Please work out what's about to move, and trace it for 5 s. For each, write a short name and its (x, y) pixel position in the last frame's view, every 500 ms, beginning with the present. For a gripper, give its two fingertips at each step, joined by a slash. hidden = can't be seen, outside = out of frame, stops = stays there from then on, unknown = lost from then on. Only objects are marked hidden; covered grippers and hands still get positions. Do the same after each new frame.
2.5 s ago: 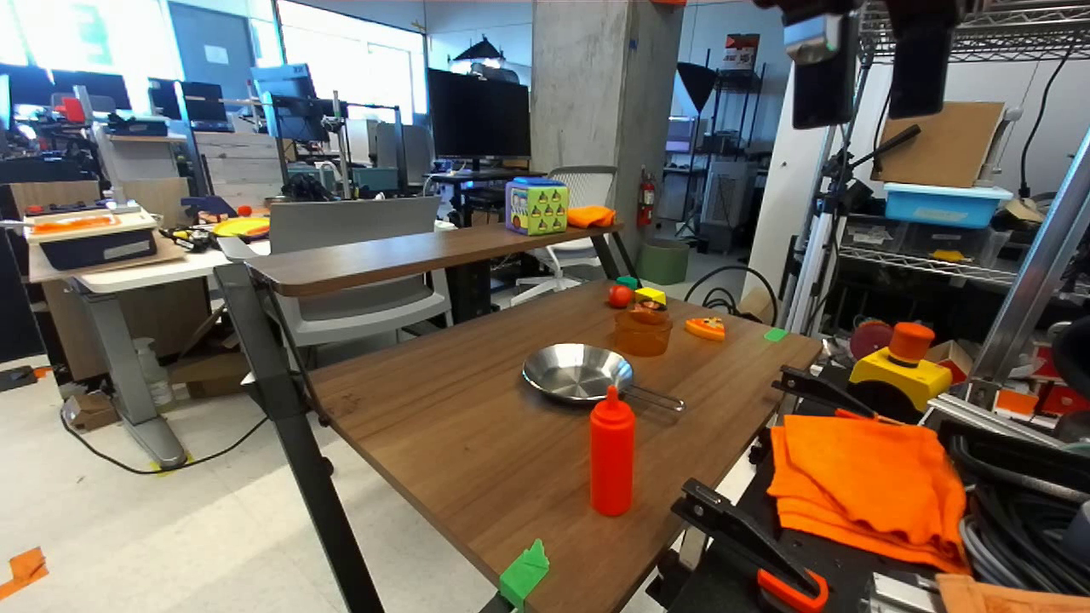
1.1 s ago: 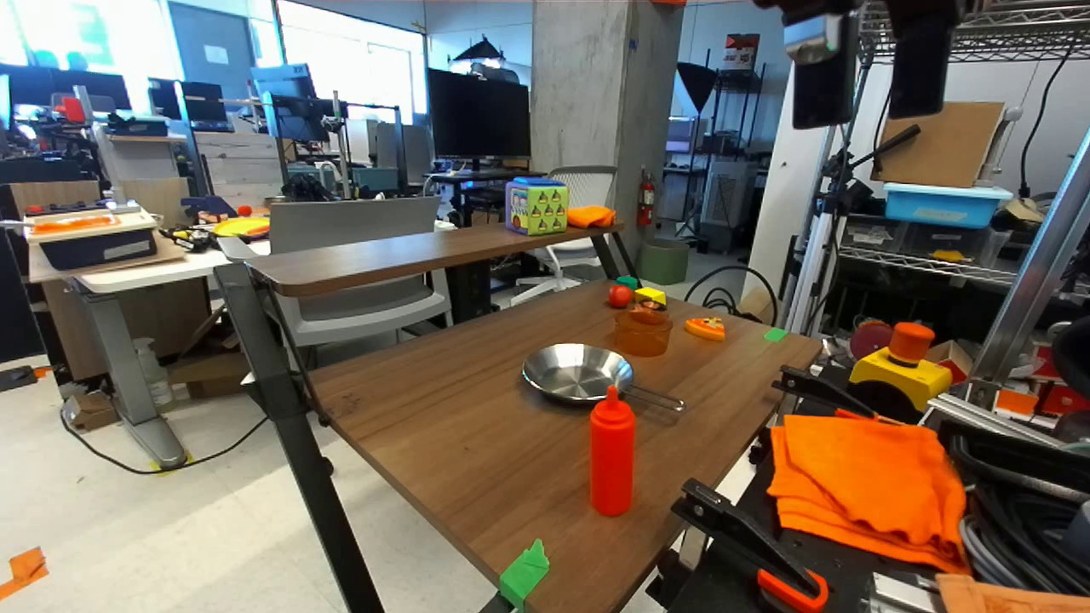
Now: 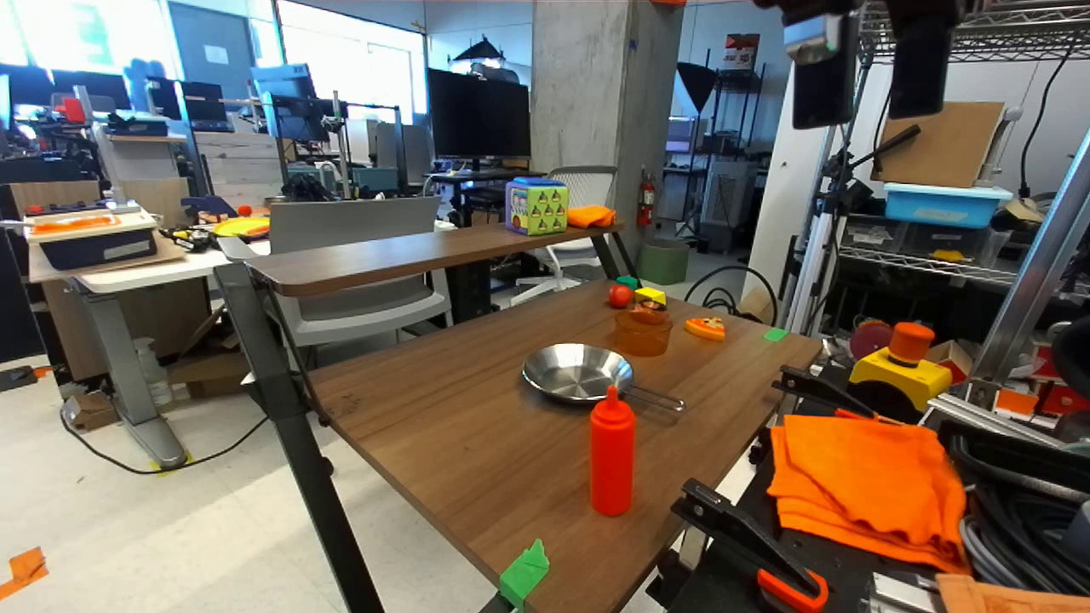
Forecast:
black two-finger robot gripper: (821, 124)/(915, 114) (821, 124)/(915, 114) (821, 124)/(915, 114) (821, 124)/(915, 114) (821, 124)/(915, 114) (816, 122)/(912, 113) (794, 82)/(909, 87) (787, 2)/(925, 32) outside outside outside

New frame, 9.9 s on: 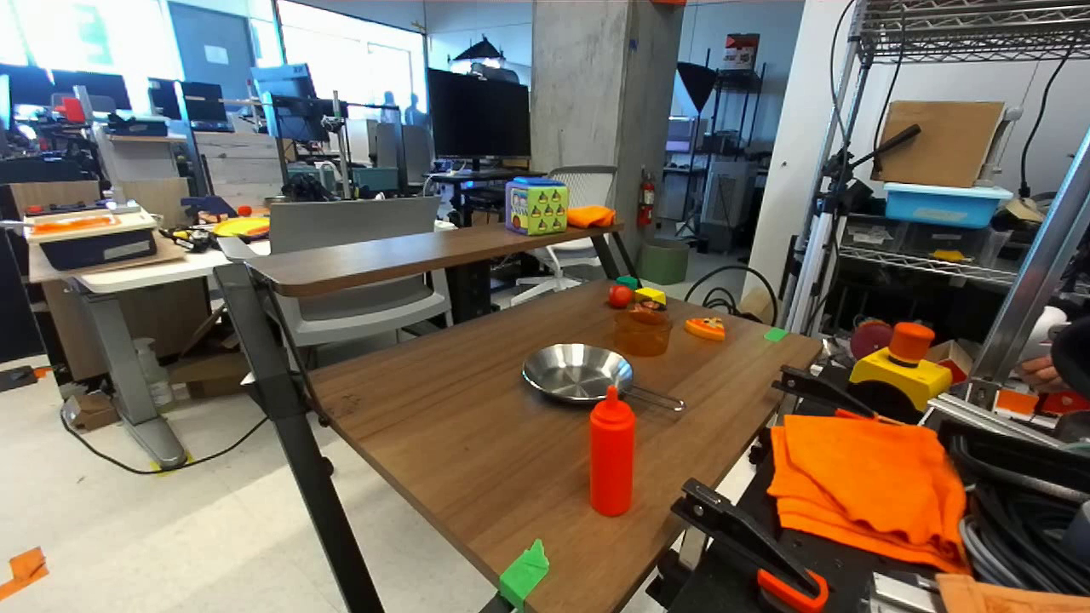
black two-finger robot gripper: outside outside outside (688, 55)/(782, 40) (639, 80)/(718, 76) (609, 69)/(691, 82) (641, 90)/(708, 92) (657, 109)/(711, 103) (642, 116)/(694, 119) (631, 115)/(690, 136) (627, 123)/(691, 136)

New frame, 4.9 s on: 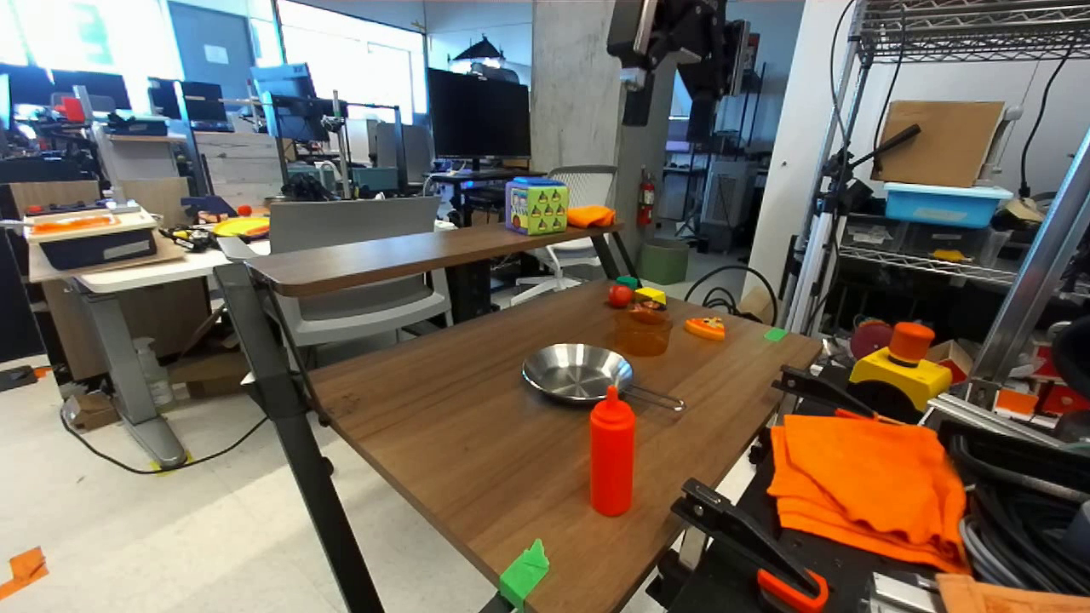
black two-finger robot gripper: (635, 124)/(698, 140) (603, 121)/(670, 127) (599, 124)/(662, 125) (597, 127)/(656, 124) (594, 129)/(651, 123) (578, 129)/(646, 121) (546, 115)/(631, 126) (552, 136)/(638, 138) (577, 173)/(652, 152) (606, 206)/(660, 160) (617, 220)/(660, 162)

